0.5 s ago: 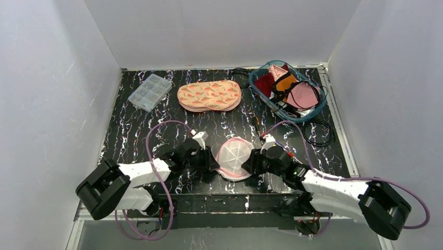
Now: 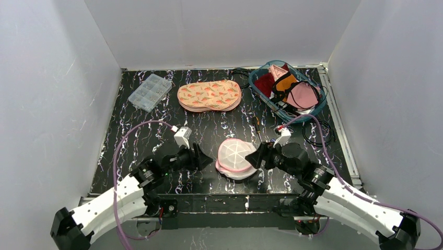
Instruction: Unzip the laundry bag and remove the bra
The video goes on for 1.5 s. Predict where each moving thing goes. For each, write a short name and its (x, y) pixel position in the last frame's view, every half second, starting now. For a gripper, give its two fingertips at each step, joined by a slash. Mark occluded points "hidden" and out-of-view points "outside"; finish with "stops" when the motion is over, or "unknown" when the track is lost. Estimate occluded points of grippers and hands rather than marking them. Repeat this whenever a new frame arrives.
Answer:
robot's left gripper: (204, 158)/(212, 159) (200, 162)/(208, 162) (198, 164)/(207, 165) (194, 165)/(203, 166)
robot's right gripper: (246, 157)/(258, 155) (248, 162)/(258, 166) (247, 160)/(252, 163) (238, 147)/(243, 150)

